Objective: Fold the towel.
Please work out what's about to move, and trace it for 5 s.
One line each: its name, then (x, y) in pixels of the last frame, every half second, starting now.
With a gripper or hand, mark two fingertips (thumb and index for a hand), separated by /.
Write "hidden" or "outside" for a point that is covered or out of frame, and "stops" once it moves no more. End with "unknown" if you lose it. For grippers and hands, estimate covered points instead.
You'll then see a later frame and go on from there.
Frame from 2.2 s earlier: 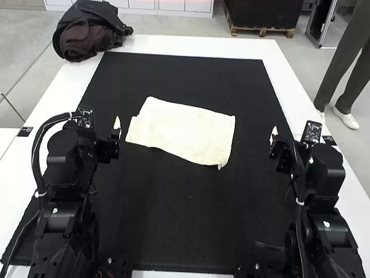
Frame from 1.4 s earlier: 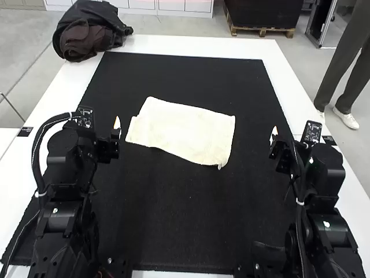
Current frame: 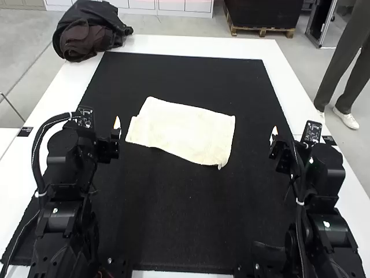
robot's left gripper: (87, 117)/(117, 119) (87, 117)/(117, 119) (87, 117)/(117, 119) (87, 117)/(117, 119) (87, 117)/(117, 119) (87, 116)/(117, 119) (72, 88)/(107, 91) (72, 22)/(106, 26) (106, 82)/(130, 86) (122, 92)/(143, 93) (128, 97)/(148, 98)
robot's right gripper: (277, 128)/(306, 132) (277, 128)/(306, 132) (277, 128)/(306, 132) (277, 128)/(306, 132) (277, 128)/(306, 132) (276, 128)/(307, 129) (286, 107)/(321, 101) (289, 42)/(324, 34) (265, 84)/(290, 84) (246, 120)/(268, 119) (239, 117)/(258, 120)

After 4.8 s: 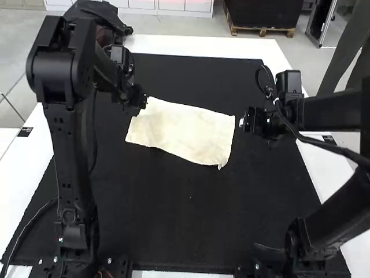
robot's left gripper: (127, 99)/(147, 99) (130, 99)/(149, 101) (132, 100)/(151, 102) (133, 93)/(151, 96) (134, 102)/(152, 105) (135, 101)/(152, 104) (136, 102)/(151, 105) (146, 102)/(146, 102) (144, 99)/(144, 99) (142, 88)/(142, 88) (141, 90)/(141, 90)
robot's right gripper: (242, 122)/(262, 123) (230, 116)/(249, 118) (224, 110)/(242, 113) (222, 115)/(239, 118) (222, 118)/(239, 120) (221, 118)/(238, 120) (222, 120)/(234, 119) (227, 120)/(227, 120) (228, 115)/(228, 115) (229, 102)/(229, 102) (231, 104)/(231, 104)

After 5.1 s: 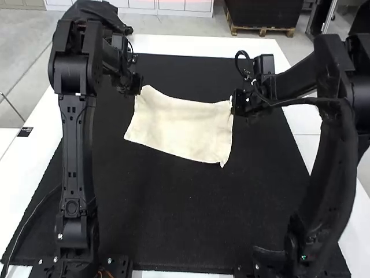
cream towel: (182, 126) (180, 129) (180, 134) (179, 139) (179, 141) stops
robot's left gripper: (140, 89)/(140, 89) (138, 90)/(138, 90) (136, 101)/(136, 101) (133, 112)/(133, 112) (133, 117)/(133, 117) (133, 119)/(133, 119) (122, 120)/(141, 120) (117, 109)/(137, 107) (115, 95)/(136, 93) (114, 86)/(135, 83) (109, 84)/(130, 80)
robot's right gripper: (231, 103)/(231, 103) (231, 111)/(231, 111) (232, 118)/(232, 118) (232, 136)/(232, 136) (231, 145)/(231, 145) (230, 146)/(230, 146) (224, 149)/(241, 149) (223, 139)/(240, 141) (218, 142)/(235, 144) (215, 148)/(231, 149) (224, 150)/(224, 150)

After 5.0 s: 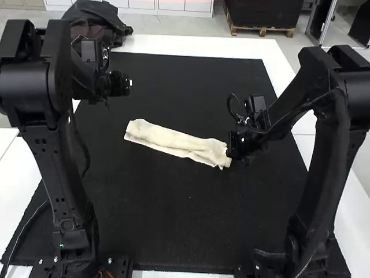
cream towel: (178, 144) (179, 142) (180, 133) (171, 130) (162, 132) (156, 132) (151, 130) (146, 129) (140, 135) stops
robot's left gripper: (109, 84)/(130, 80) (107, 81)/(129, 77) (107, 80)/(128, 76) (102, 71)/(125, 67) (86, 76)/(110, 70) (71, 81)/(96, 74) (66, 88)/(93, 80) (68, 93)/(94, 85) (67, 89)/(93, 82) stops
robot's right gripper: (224, 150)/(224, 150) (221, 135)/(221, 135) (221, 115)/(221, 115) (194, 106)/(194, 106) (174, 109)/(174, 109) (154, 113)/(154, 113) (142, 109)/(142, 109) (129, 109)/(129, 109) (119, 93)/(134, 94) (141, 106)/(141, 106) (136, 116)/(136, 116)

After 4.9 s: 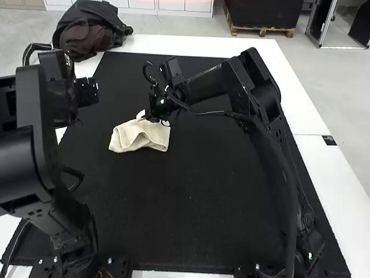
human hand: outside outside outside outside outside outside (353, 46)/(332, 60) (345, 30)/(320, 42) (356, 28)/(333, 40) (368, 30)/(346, 45) (363, 27)/(337, 47)
robot's left gripper: (66, 89)/(93, 81) (67, 89)/(93, 82) (67, 89)/(94, 82) (68, 89)/(95, 82) (68, 87)/(94, 80) (70, 51)/(97, 45) outside outside outside (16, 18)/(66, 11) (48, 65)/(88, 63)
robot's right gripper: (136, 115)/(136, 115) (135, 119)/(135, 119) (136, 131)/(136, 131) (140, 128)/(141, 128) (141, 118)/(141, 118) (150, 20)/(150, 20) outside outside outside outside (298, 85)/(333, 91)

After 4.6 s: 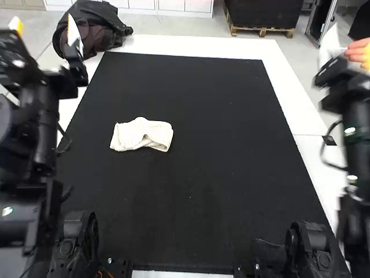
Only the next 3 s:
human hand: (369, 30)/(348, 46) (361, 26)/(334, 47) (353, 21)/(320, 49) (344, 17)/(306, 50) (338, 16)/(303, 48) (333, 14)/(301, 46) (328, 13)/(299, 45)
robot's left gripper: (24, 25)/(72, 20) (54, 77)/(92, 76) (71, 116)/(102, 113) (72, 121)/(103, 114) stops
robot's right gripper: (333, 28)/outside (291, 89)/(326, 92) (268, 119)/(298, 111) (276, 127)/(307, 125) (275, 132)/(305, 130) stops

